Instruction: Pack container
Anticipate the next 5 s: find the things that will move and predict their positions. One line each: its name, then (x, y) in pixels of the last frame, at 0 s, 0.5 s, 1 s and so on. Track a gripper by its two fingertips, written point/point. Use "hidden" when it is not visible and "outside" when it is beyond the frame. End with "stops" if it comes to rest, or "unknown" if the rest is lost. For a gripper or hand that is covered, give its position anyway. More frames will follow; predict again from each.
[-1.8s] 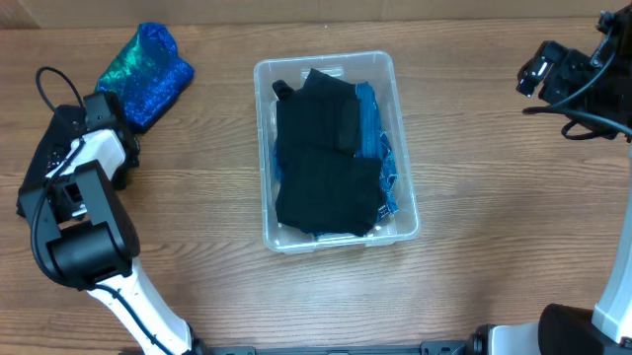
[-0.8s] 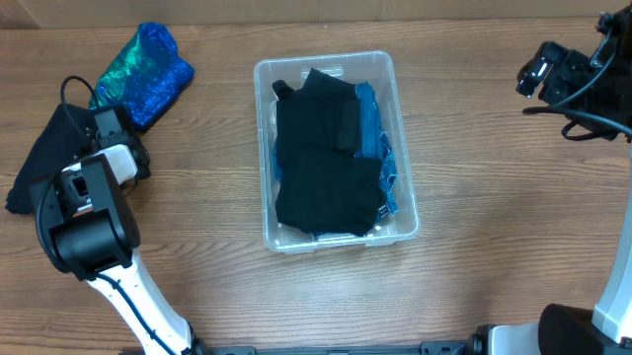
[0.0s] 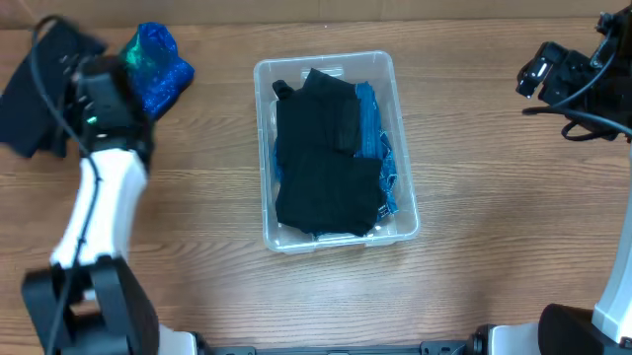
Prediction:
folded black garment: (45, 89) (269, 65) (322, 136) (331, 156) (328, 163) (336, 170) (339, 181) (339, 182) (341, 187) stops
robot's left gripper: (48, 113)/(53, 114) (250, 91)/(254, 93) (306, 160)/(309, 163) (295, 158)/(299, 161) (298, 179)/(302, 182) (310, 186)/(315, 191) (311, 186)/(339, 213) (333, 153)/(349, 163) (342, 233)/(342, 233) (347, 224)/(347, 224) (267, 144)/(323, 155)

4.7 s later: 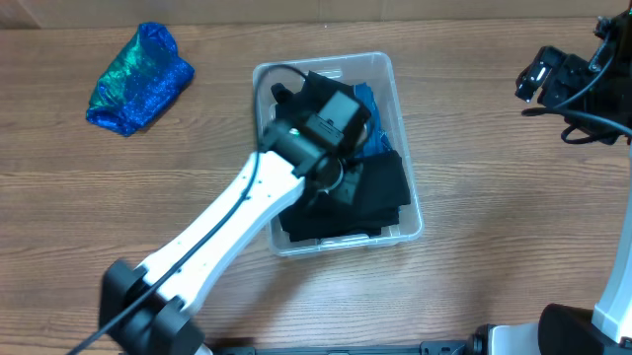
blue-green sequin garment: (139, 81) (139, 81) (139, 81) (137, 80) (134, 79) (129, 78) (120, 76) (137, 71) (242, 48) (327, 37) (328, 72)
robot's left gripper: (338, 190)/(341, 191) (199, 124)/(258, 125) (107, 92)/(160, 99) (134, 98)/(177, 116) (136, 91)/(174, 113) (125, 87)/(154, 106) (129, 98)/(135, 101) (116, 85)/(119, 87) (156, 1)/(161, 3) (292, 54)/(295, 58) (292, 98)/(295, 101)

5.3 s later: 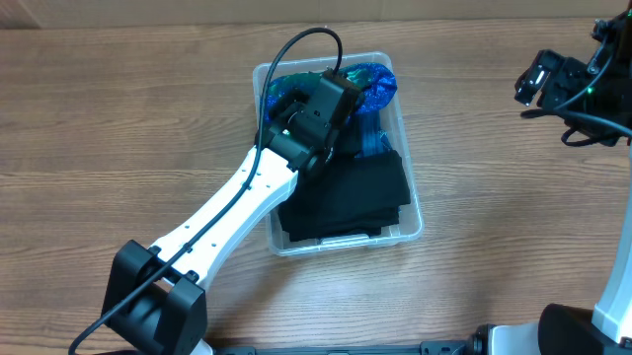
blue-green sequin garment: (329, 94) (328, 104) (328, 114) (327, 118) stops
robot's left gripper: (291, 101)/(298, 108) (307, 96)/(333, 124) (301, 69)/(322, 83) (329, 112)/(329, 112) (332, 146)/(332, 146) (254, 57)/(313, 74) (154, 95)/(211, 83) (104, 151)/(174, 141) (130, 230)/(195, 225) (148, 260)/(207, 255) (148, 260)/(207, 255)
robot's right gripper: (519, 95)/(578, 118) (519, 95)/(578, 118) (519, 95)/(578, 118) (519, 95)/(578, 118) (519, 95)/(578, 117) (514, 75)/(576, 92) (479, 75)/(537, 82) (509, 85)/(576, 94) (492, 195)/(555, 203) (485, 216)/(546, 224) (484, 218)/(545, 226)

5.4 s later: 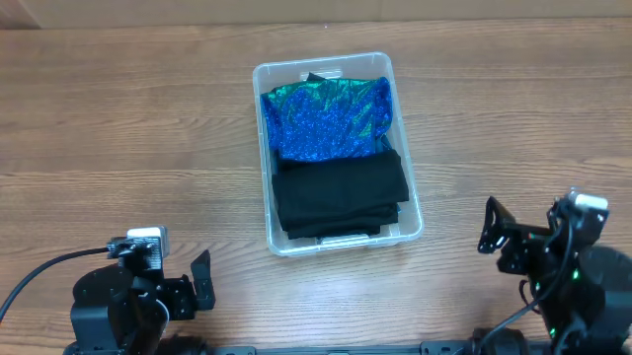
robot's left gripper: (148, 261)/(207, 255) (148, 261)/(208, 255) (148, 261)/(208, 255) (148, 261)/(208, 255) (148, 261)/(208, 255) (149, 247)/(208, 243) (165, 209)/(219, 209) (170, 208)/(223, 209) stops
robot's right gripper: (488, 208)/(549, 214) (459, 195)/(515, 190) (460, 196)/(513, 197) (456, 199)/(508, 200) stops

